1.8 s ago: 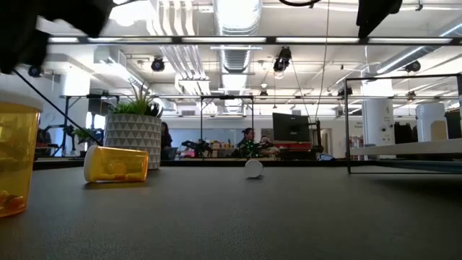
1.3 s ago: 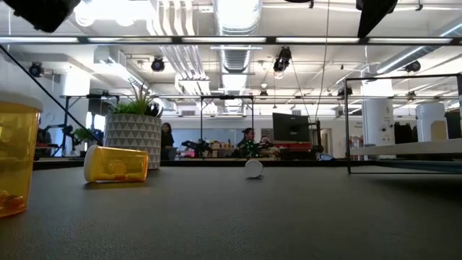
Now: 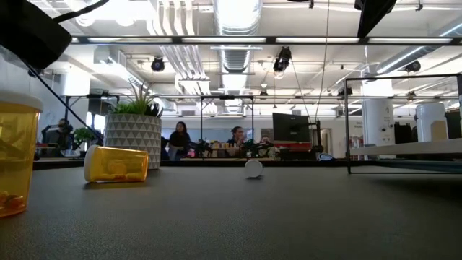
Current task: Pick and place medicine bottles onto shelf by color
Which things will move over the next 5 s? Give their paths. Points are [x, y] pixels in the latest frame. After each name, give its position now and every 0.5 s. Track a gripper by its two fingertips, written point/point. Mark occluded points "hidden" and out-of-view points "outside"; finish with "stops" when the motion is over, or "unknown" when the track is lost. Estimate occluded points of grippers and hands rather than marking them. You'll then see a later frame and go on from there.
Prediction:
white pill bottle: hidden hidden [191, 135] [200, 155] [205, 157] stops
left gripper: outside outside [180, 118]/[199, 118] [193, 139]/[210, 141] [198, 138]/[217, 138] [202, 123]/[221, 114] [197, 118]/[214, 109] [187, 130]/[199, 126] [190, 145]/[196, 141] [195, 156]/[199, 152] [196, 158]/[200, 154]
right gripper: [359, 38]/[363, 38] [361, 40]/[365, 40] [362, 42]/[367, 42] [362, 42]/[367, 42] [362, 42]/[367, 42] [362, 42]/[366, 42] [360, 41]/[365, 41] [342, 38]/[347, 42] [280, 47]/[287, 58] [234, 89]/[245, 96] [209, 117]/[220, 123]

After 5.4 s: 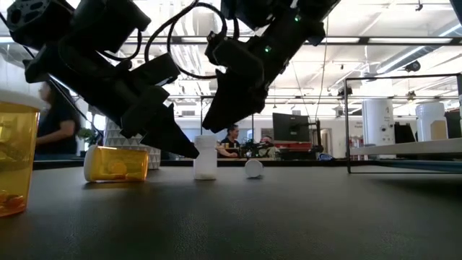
white pill bottle: [205, 157] [205, 157] [248, 130] [290, 102] [330, 84] [360, 105] [389, 126] [385, 126] stops
left gripper: [196, 158]/[200, 154] [196, 160]/[200, 155] [198, 153]/[205, 149] [200, 146]/[209, 143] [204, 138]/[215, 135] [215, 125]/[228, 119] [225, 111]/[240, 103] [224, 113]/[240, 102] [224, 114]/[240, 102] [242, 124]/[258, 115] [254, 122]/[271, 104]
right gripper: [204, 127]/[215, 133] [196, 142]/[214, 142] [238, 114]/[255, 113] [281, 86]/[297, 83] [321, 68]/[337, 64] [351, 91]/[367, 86] [380, 113]/[397, 108] [377, 113]/[394, 108] [382, 111]/[396, 108] [363, 61]/[362, 46] [349, 27]/[346, 5]

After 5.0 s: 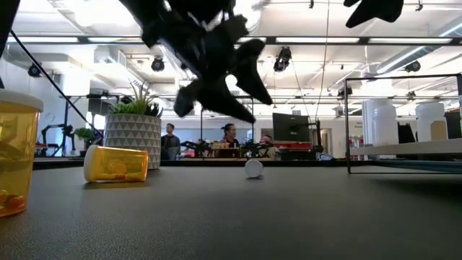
blue pill bottle with white cap: [254, 169] [254, 169] [277, 169] [275, 169] [275, 169] [274, 169] [278, 159] [297, 83] [304, 11] [303, 3] [304, 0]
left gripper: [254, 122]/[271, 104] [238, 168]/[260, 152] [256, 176]/[279, 160] [268, 167]/[289, 152] [265, 176]/[288, 165] [266, 176]/[279, 165] [272, 165]/[277, 156] [294, 88]/[298, 82] [302, 16]/[309, 9] [298, 8]/[307, 1] [296, 2]/[303, 0]
right gripper: [349, 27]/[346, 5] [351, 47]/[346, 30] [355, 48]/[350, 31] [359, 49]/[355, 35] [359, 49]/[355, 35] [358, 49]/[355, 34] [357, 46]/[354, 31] [355, 38]/[351, 21] outside outside outside

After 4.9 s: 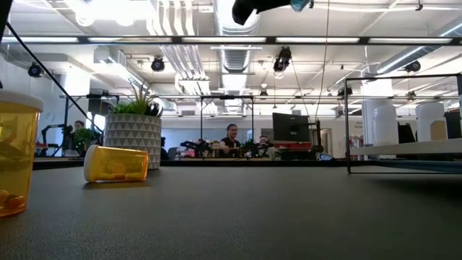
blue pill bottle with white cap: [304, 0] [304, 0] [312, 1] [347, 26] [398, 65] [425, 96] [430, 112] [430, 116] [424, 115] stops
left gripper: [296, 2]/[303, 0] [296, 2]/[303, 0] [299, 6]/[304, 2] [296, 12]/[298, 7] [287, 19]/[289, 15] [283, 22]/[286, 18] [283, 22]/[286, 18] [282, 25]/[285, 21] [282, 28]/[284, 24] [281, 29]/[284, 24] [265, 42]/[269, 32]
right gripper: outside outside outside outside [420, 74]/[416, 68] [426, 90]/[422, 83] [432, 106]/[427, 98] [430, 112]/[426, 103] [424, 109]/[421, 100] [418, 98]/[416, 89] [409, 72]/[406, 60]

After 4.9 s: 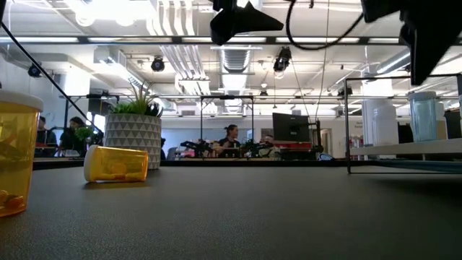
amber pill bottle with white cap: [116, 164] [116, 164] [116, 164] [124, 164] [161, 159] [174, 163] [179, 149] [186, 148] [179, 159] [177, 162] [177, 162]
left gripper: [281, 30]/[284, 25] [204, 90]/[212, 66] [133, 140]/[140, 137] [144, 163]/[150, 166] [159, 160]/[187, 160] [163, 164]/[200, 165] [169, 150]/[205, 152] [174, 151]/[203, 148] [167, 160]/[195, 157] [163, 171]/[196, 162] [161, 164]/[197, 152]
right gripper: [415, 86]/[413, 78] [389, 30]/[383, 5] outside outside outside outside outside outside outside outside outside

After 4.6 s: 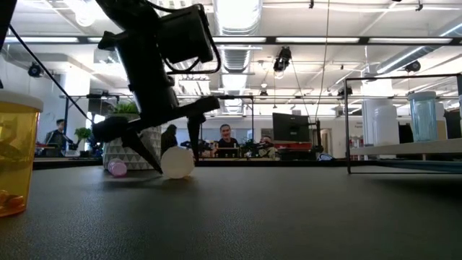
amber pill bottle with white cap: [178, 162] [176, 162] [175, 162] [175, 162] [184, 158] [212, 127] [257, 60] [261, 36] [262, 30] [262, 24] [263, 20]
left gripper: [162, 173]/[197, 163] [161, 161]/[197, 150] [160, 149]/[198, 136] [161, 163]/[200, 157] [168, 169]/[196, 159] [196, 146]/[211, 132] [248, 86]/[258, 71] [252, 65]/[264, 48] [253, 60]/[265, 43] [254, 55]/[266, 37] [255, 52]/[267, 34]
right gripper: outside outside [406, 6]/[401, 0] [403, 6]/[399, 0] [402, 6]/[398, 0] [402, 6]/[398, 0] outside outside outside outside [276, 0]/[264, 16]

